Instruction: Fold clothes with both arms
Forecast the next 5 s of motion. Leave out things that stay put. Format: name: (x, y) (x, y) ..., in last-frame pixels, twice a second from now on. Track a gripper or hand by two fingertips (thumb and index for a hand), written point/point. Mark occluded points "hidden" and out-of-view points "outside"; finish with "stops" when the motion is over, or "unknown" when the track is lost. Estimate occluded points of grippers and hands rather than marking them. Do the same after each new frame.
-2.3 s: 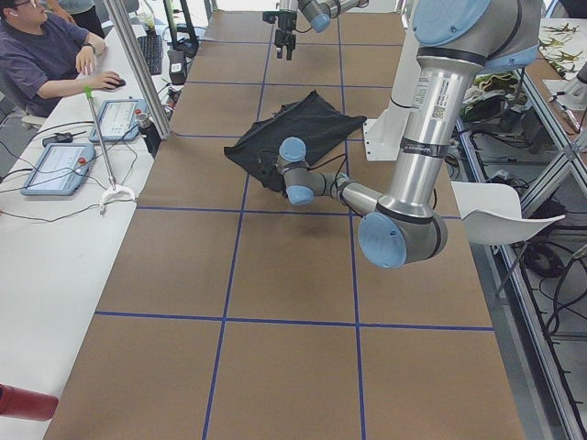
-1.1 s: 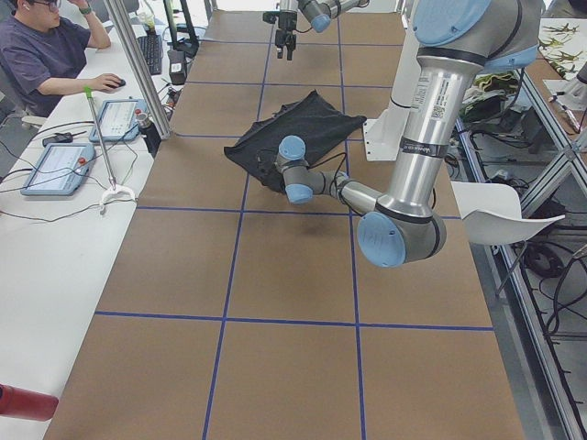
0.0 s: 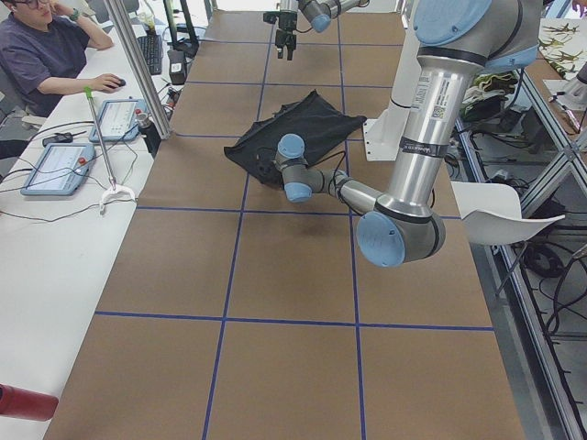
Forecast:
black garment: (293, 137) (290, 137) (287, 137) (277, 138) (271, 139) (270, 139) (268, 139) stops
robot's left gripper: (279, 180)/(279, 180) (267, 181)/(266, 180) (239, 172)/(238, 171) (219, 158)/(219, 157) (210, 146)/(210, 145) (209, 141)/(209, 140) (209, 138)/(209, 137) (210, 137)/(209, 136) (202, 142)/(199, 130) (188, 151)/(186, 131) (200, 158)/(197, 137)

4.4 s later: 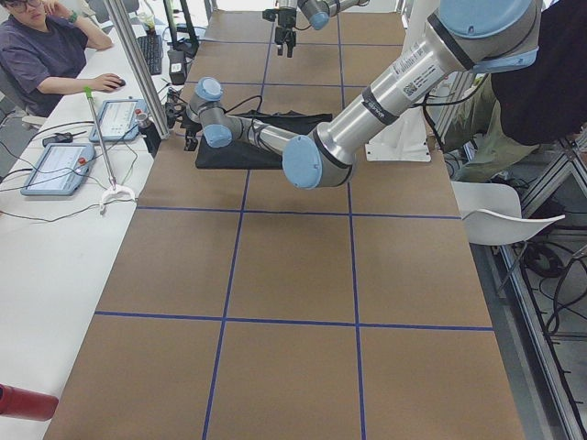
hand on the left: (50, 15)/(44, 7) (50, 16)/(44, 8) (50, 17)/(45, 9) (50, 18)/(45, 10) (62, 42)/(57, 40) (74, 68)/(71, 73) (79, 78)/(76, 86) stops
hand on the right: (116, 79)/(124, 82) (116, 79)/(124, 82) (116, 79)/(124, 82) (116, 79)/(124, 82) (102, 68)/(108, 72) (86, 57)/(91, 61) stops
robot's left gripper: (188, 149)/(186, 128) (197, 157)/(195, 136) (202, 161)/(200, 140) (206, 167)/(204, 145) stops
robot's right gripper: (282, 55)/(292, 57) (283, 62)/(291, 63) (286, 76)/(290, 74) (295, 92)/(296, 84) (316, 107)/(313, 94) (326, 116)/(320, 102) (327, 118)/(320, 105) (327, 120)/(321, 106) (325, 121)/(319, 106) (322, 119)/(317, 104) (318, 114)/(312, 100)

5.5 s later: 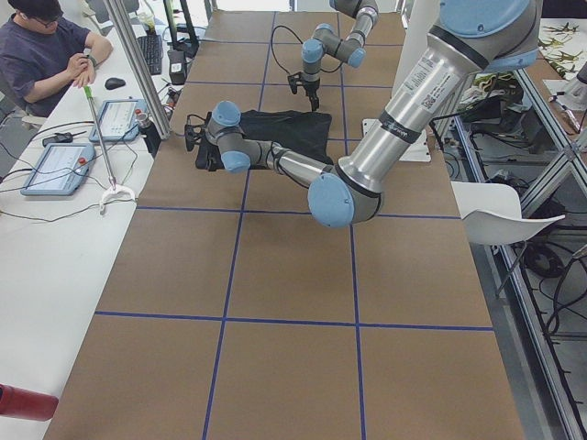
hand on the right: (83, 56)/(89, 60) (83, 56)/(89, 60) (83, 56)/(89, 60) (83, 56)/(89, 60) (83, 56)/(89, 60) (83, 56)/(89, 60) (83, 56)/(89, 60) (83, 56)/(89, 60) (83, 56)/(89, 60) (81, 55)/(87, 58) (73, 48)/(77, 50)
robot's right gripper: (316, 109)/(311, 95) (312, 104)/(307, 91) (299, 115)/(294, 102) (286, 120)/(283, 107) (287, 120)/(283, 106) (292, 121)/(288, 107) (290, 118)/(287, 104) (285, 111)/(283, 97) (282, 99)/(280, 86) (276, 102)/(274, 89) (272, 119)/(269, 107)

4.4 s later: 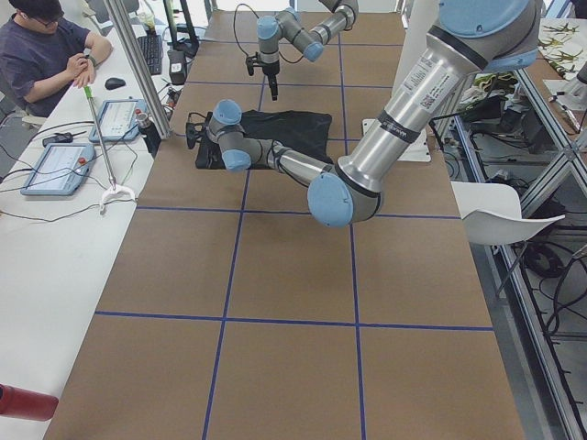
hand on the right: (83, 56)/(89, 60) (75, 50)/(79, 52) (66, 44)/(70, 44) outside outside outside outside outside outside outside outside
robot's left gripper: (211, 165)/(209, 144) (211, 159)/(210, 137) (211, 149)/(211, 127) (211, 147)/(211, 125) (211, 145)/(211, 123) (211, 142)/(212, 120) (219, 137)/(220, 114) (246, 146)/(247, 122) (294, 157)/(292, 135) (322, 161)/(319, 140) (330, 167)/(327, 147)
robot's right gripper: (278, 99)/(275, 86) (273, 116)/(269, 104) (270, 121)/(267, 107) (265, 116)/(263, 103) (263, 110)/(260, 97) (258, 100)/(256, 88) (267, 94)/(267, 85) (285, 88)/(287, 82) (294, 89)/(297, 85) stops

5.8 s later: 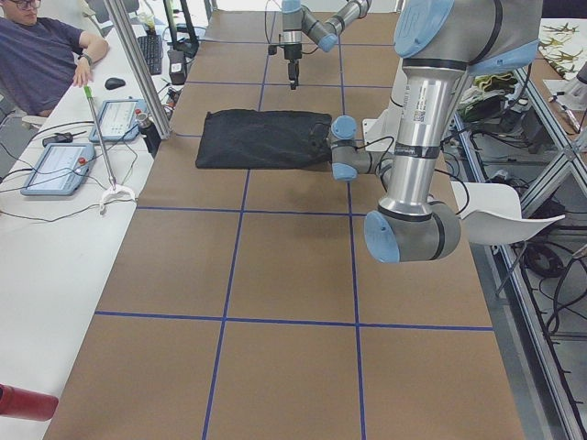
hand on the left: (74, 79)/(75, 86) (74, 79)/(75, 86) (74, 79)/(75, 86) (74, 79)/(75, 86) (71, 81)/(73, 88) (68, 83)/(70, 91) (64, 86)/(67, 93) (60, 87)/(63, 93) stops
hand on the right: outside outside outside outside outside outside (27, 25)/(32, 16) (21, 32)/(27, 24) (15, 39)/(21, 31) (13, 40)/(18, 32) (11, 41)/(16, 34)
robot's left gripper: (331, 157)/(330, 151) (330, 147)/(330, 146) stops
robot's right gripper: (296, 89)/(299, 85) (303, 94)/(307, 90) (317, 108)/(322, 102) (326, 117)/(330, 110) (326, 119)/(331, 110) (326, 120)/(331, 111) (326, 120)/(330, 113) (326, 120)/(330, 114) (327, 119)/(329, 117) (328, 118)/(328, 118) (332, 112)/(332, 112)

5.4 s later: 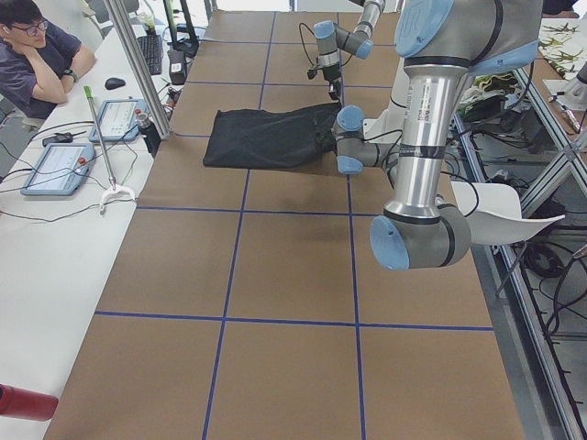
black garment: (272, 137) (276, 137) (279, 136) (271, 134) (263, 133) (257, 133) (252, 133) (249, 134) stops
robot's left gripper: (334, 144)/(334, 144) (343, 143)/(343, 142) (340, 133)/(340, 132) (303, 117)/(303, 116) (266, 122)/(266, 121) (246, 129)/(245, 129) (234, 136)/(233, 135) (227, 140)/(227, 139) (223, 136)/(223, 136) (220, 140)/(218, 131) (216, 146)/(211, 124)
robot's right gripper: (341, 106)/(341, 106) (349, 99)/(349, 99) (337, 92)/(337, 92) (310, 80)/(311, 80) (283, 79)/(283, 79) (261, 88)/(261, 88) (251, 89)/(252, 89) (245, 93)/(245, 93) (243, 93)/(243, 93) (240, 92)/(242, 91) (234, 90)/(246, 85)

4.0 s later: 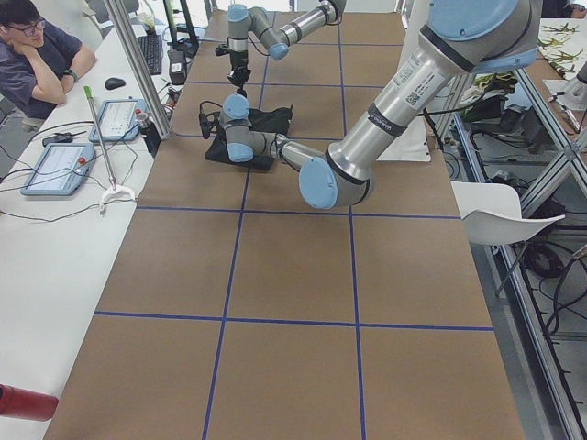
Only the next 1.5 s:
robot's left gripper: (224, 136)/(224, 136) (221, 140)/(219, 131) (216, 146)/(211, 124) (216, 154)/(212, 132)

